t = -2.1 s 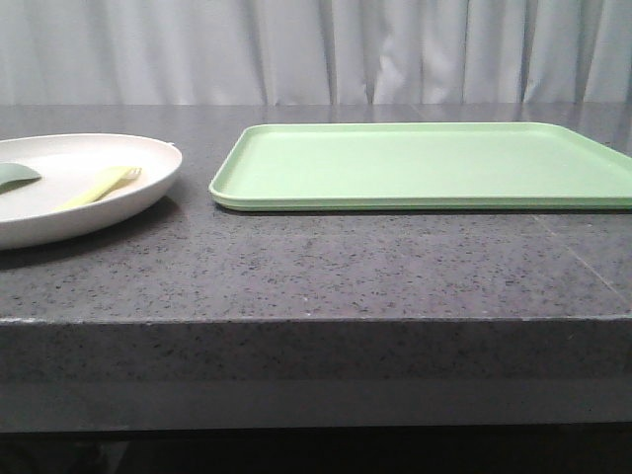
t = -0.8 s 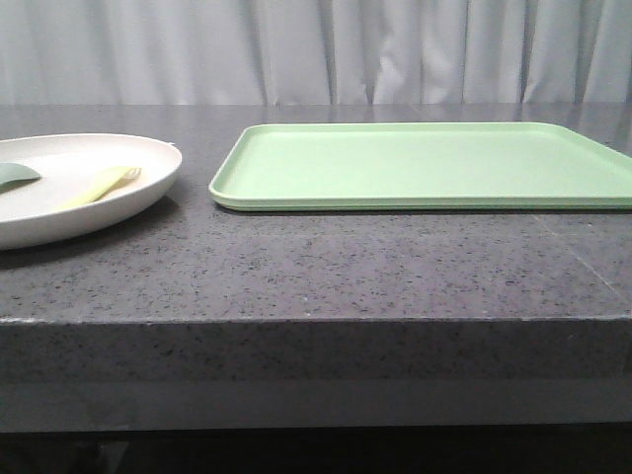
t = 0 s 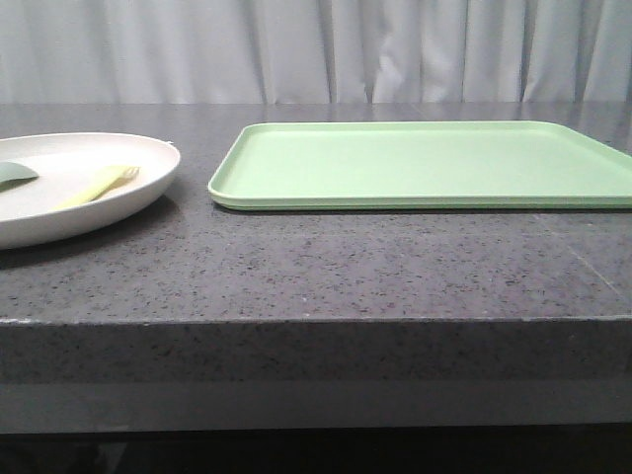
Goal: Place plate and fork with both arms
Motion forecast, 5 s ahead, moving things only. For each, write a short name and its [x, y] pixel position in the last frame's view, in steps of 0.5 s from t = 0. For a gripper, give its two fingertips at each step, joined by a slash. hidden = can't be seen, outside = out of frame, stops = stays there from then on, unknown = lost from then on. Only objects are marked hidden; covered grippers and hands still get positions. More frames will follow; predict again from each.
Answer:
white round plate: [47, 190] [47, 190] [47, 190] [47, 190] [47, 190] [47, 190] [47, 189] [45, 189] [69, 125] [126, 89] [243, 105]
yellow plastic fork: [98, 189] [98, 189] [98, 189] [98, 189] [98, 189] [98, 189] [97, 189] [95, 189] [122, 129] [179, 96] [289, 113]
grey-green spoon: [4, 179] [4, 179] [4, 179] [4, 179] [4, 179] [4, 179] [4, 178] [5, 177] [23, 117] [76, 83] [189, 101]
robot's left gripper: outside outside outside outside outside outside outside outside outside outside [221, 83]/[223, 82]

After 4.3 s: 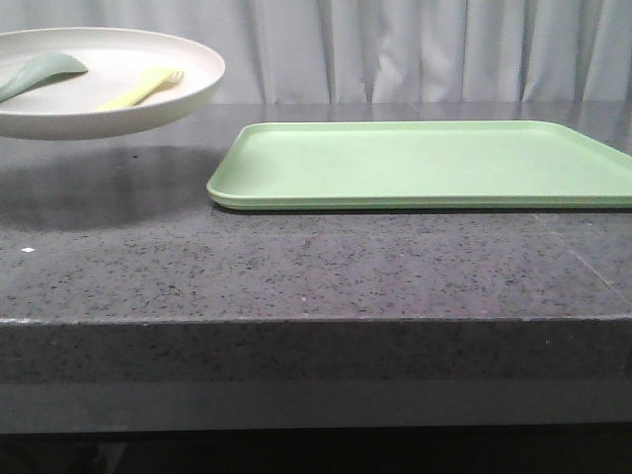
white round plate: [85, 83] [201, 100] [318, 116] [432, 133] [432, 149] stops
yellow plastic fork: [140, 90] [250, 107] [360, 124] [467, 141] [470, 154] stops
grey-green spoon: [36, 77] [149, 95] [262, 113] [373, 131] [378, 144] stops
robot's left gripper: outside [135, 76]/[138, 74] [307, 105]/[309, 104] [313, 128]/[315, 126] [305, 129]/[326, 116] [270, 84]/[285, 76] [174, 62]/[174, 62] [14, 0]/[14, 0] outside outside outside
robot's right gripper: outside outside outside outside outside outside outside outside outside [469, 48]/[532, 72] [438, 112]/[497, 124]

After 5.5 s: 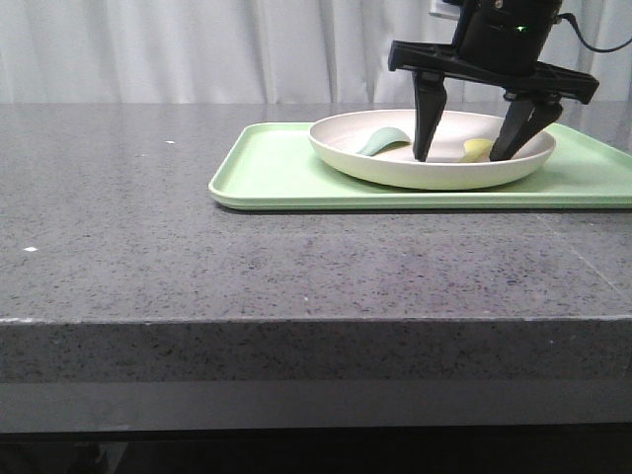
yellow plastic fork: [470, 154] [463, 151] [457, 147] [492, 107] [555, 103] [579, 131] [580, 153] stops
robot's right gripper: [435, 146]/[495, 156] [454, 153]/[481, 157] [459, 154]/[471, 156] [466, 104]/[477, 106] [587, 88]/[599, 89] [579, 141]/[591, 142] [564, 140]/[597, 143] [589, 49]/[598, 49] outside outside outside

